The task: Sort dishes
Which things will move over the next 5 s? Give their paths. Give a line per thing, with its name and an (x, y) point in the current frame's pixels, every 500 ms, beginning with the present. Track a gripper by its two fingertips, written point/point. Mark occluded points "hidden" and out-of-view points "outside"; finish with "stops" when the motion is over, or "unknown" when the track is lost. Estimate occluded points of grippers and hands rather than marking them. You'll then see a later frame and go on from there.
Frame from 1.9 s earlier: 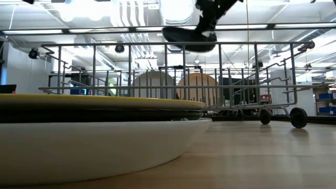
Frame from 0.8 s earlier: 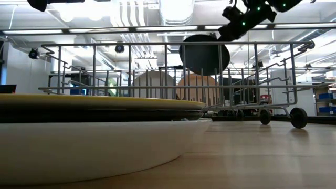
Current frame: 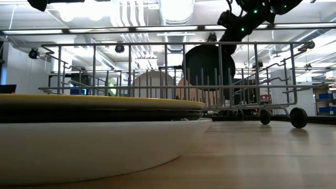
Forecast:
dark green plate: (208, 68) (212, 72) (213, 76) (206, 85) (203, 86) stops
robot's left gripper: outside outside outside outside outside outside outside outside (103, 13)/(109, 18) (120, 4)/(128, 8) outside
robot's right gripper: (215, 50)/(215, 50) (217, 52)/(217, 52) (216, 56)/(216, 56) (211, 66)/(211, 66) (209, 67)/(210, 65) (211, 65)/(213, 61) (214, 60)/(217, 56) (216, 32)/(218, 32) (213, 20)/(214, 23) (214, 17)/(213, 20) (218, 19)/(216, 23)

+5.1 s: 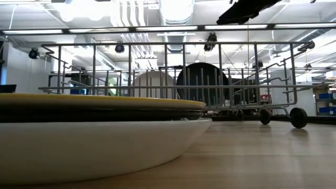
yellow patterned plate: (92, 103) (92, 103) (92, 103) (92, 103) (92, 103) (92, 103) (92, 103) (93, 101) (95, 98) (98, 94) (101, 93)
robot's left gripper: outside outside outside outside outside outside (20, 55)/(10, 61) (14, 90)/(5, 100) (17, 96)/(9, 107) (18, 102)/(10, 112) (21, 102)/(13, 113)
robot's right gripper: (218, 20)/(216, 23) (222, 23)/(219, 26) (245, 15)/(236, 22) outside outside/(251, 9) outside/(239, 13) (269, 24)/(261, 36) (296, 59)/(291, 79) (238, 66)/(246, 89) (197, 80)/(219, 106) (180, 84)/(204, 108)

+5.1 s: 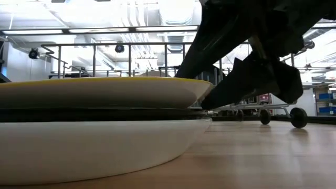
yellow patterned plate: (101, 93) (102, 94) (100, 96) (103, 96) (101, 84) (98, 67) (96, 49) (97, 44) (97, 40) (97, 36) (97, 32)
robot's left gripper: (21, 102)/(14, 113) (26, 100)/(19, 111) (30, 100)/(23, 109) (33, 95)/(26, 104) (29, 42)/(21, 47) outside outside outside outside outside outside
robot's right gripper: (177, 83)/(201, 107) (169, 85)/(190, 104) (166, 90)/(183, 103) (170, 91)/(172, 92) (173, 72)/(173, 72) (170, 44)/(170, 44) (168, 6)/(169, 6) outside outside outside outside

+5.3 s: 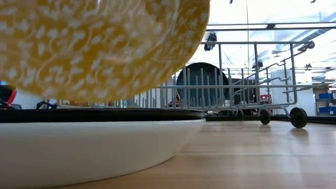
yellow patterned plate: (98, 29) (101, 10) (110, 2) hidden (132, 1) (118, 5) (112, 12) (113, 23) (113, 34) (117, 40) (121, 46)
robot's left gripper: outside outside outside outside outside outside outside (99, 10)/(99, 10) (102, 14)/(102, 14) (106, 18)/(106, 18) (111, 23)/(111, 23)
robot's right gripper: outside outside outside outside outside outside outside outside outside outside/(244, 6) outside/(244, 6)

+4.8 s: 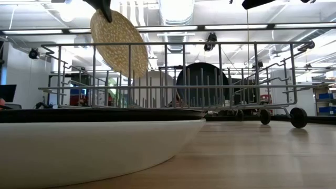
yellow patterned plate: (120, 44) (123, 48) (127, 53) (127, 53) (127, 53) (128, 53) (129, 53) (136, 58) (135, 65) (134, 70) (136, 72)
robot's left gripper: (110, 22)/(110, 22) (114, 27)/(114, 27) (116, 31)/(117, 31) (116, 31)/(116, 31) (117, 30)/(117, 30) (118, 30)/(119, 30) (119, 30)/(121, 30) (123, 37)/(126, 37) (122, 40)/(125, 40) (123, 39)/(126, 39) (127, 39)/(130, 39)

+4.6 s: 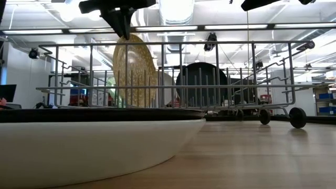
robot's left gripper: (124, 39)/(127, 39) (127, 39)/(130, 38) (130, 39)/(132, 39) (130, 39)/(132, 38) (133, 37)/(136, 37) (134, 38)/(137, 37) (131, 38)/(133, 38) (129, 37)/(132, 37) (129, 36)/(131, 36) (130, 31)/(132, 31) (126, 0)/(127, 0)
robot's right gripper: outside/(243, 8) outside/(243, 8) outside/(243, 8) outside/(243, 8) outside/(243, 8) outside/(243, 8) outside outside (194, 6)/(194, 6) (189, 10)/(189, 10) (180, 17)/(180, 17)

